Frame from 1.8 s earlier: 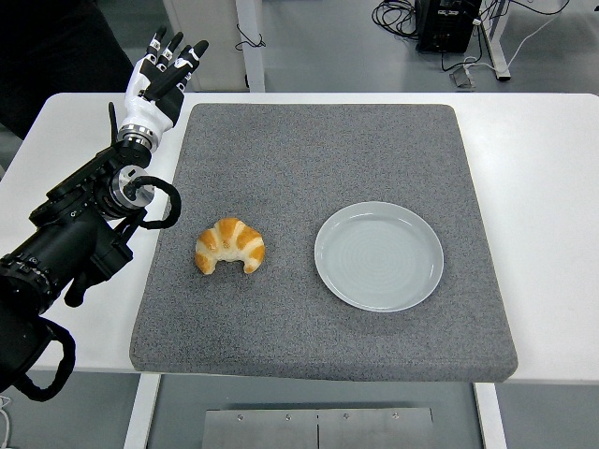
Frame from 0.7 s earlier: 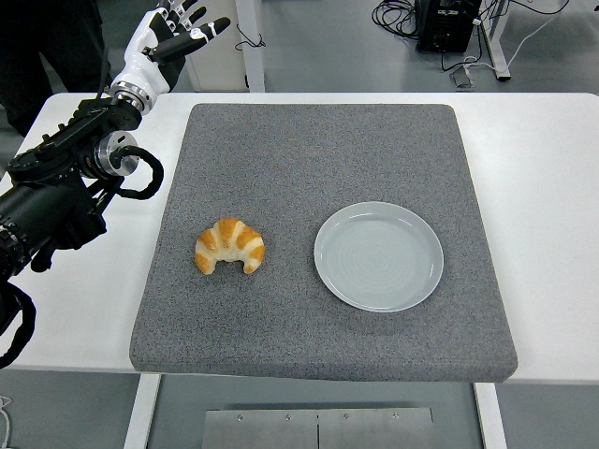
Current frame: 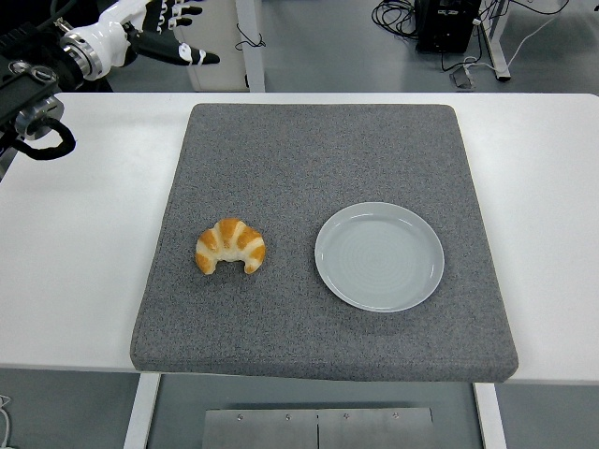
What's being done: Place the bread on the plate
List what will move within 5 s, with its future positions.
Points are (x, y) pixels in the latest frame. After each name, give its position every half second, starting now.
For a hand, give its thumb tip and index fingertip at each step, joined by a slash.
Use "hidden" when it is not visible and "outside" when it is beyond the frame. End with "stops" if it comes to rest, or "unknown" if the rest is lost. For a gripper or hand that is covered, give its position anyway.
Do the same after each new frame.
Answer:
croissant: (230, 245) (230, 245) (230, 245) (230, 245) (230, 245) (230, 245) (230, 245) (230, 245) (228, 244) (226, 235) (217, 170)
white and black robot hand: (218, 59)/(200, 0) (227, 114)/(241, 30) (244, 154)/(277, 64) (228, 204)/(267, 119) (220, 233)/(264, 151) (218, 253)/(265, 174) (217, 263)/(264, 187) (218, 268)/(264, 197) (222, 265)/(261, 214) (223, 252)/(255, 218) (214, 189)/(246, 153)

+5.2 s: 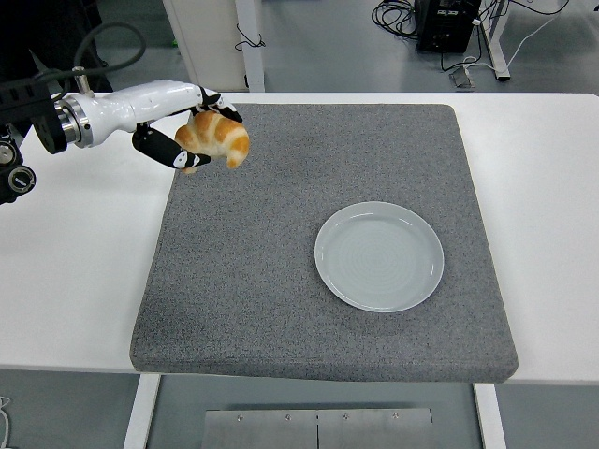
croissant: (212, 139) (215, 103) (247, 105) (314, 122) (367, 157) (384, 199) (382, 223) (377, 239) (367, 247) (370, 254) (369, 259)
white and black robot hand: (210, 159)/(241, 121) (212, 123)/(247, 81) (243, 125)/(280, 84) (307, 142)/(348, 103) (358, 177)/(403, 140) (375, 217)/(421, 184) (374, 241)/(417, 211) (369, 254)/(411, 227) (359, 262)/(399, 236) (363, 269)/(401, 242) (362, 274)/(400, 248)

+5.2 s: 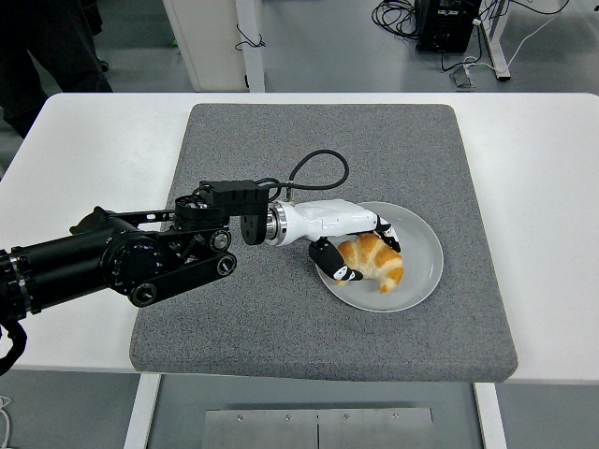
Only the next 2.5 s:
white and black robot hand: (362, 277)/(400, 251) (354, 279)/(414, 214) (346, 242)/(401, 160) (311, 147)/(330, 50) (273, 102)/(252, 33) (233, 84)/(195, 47)

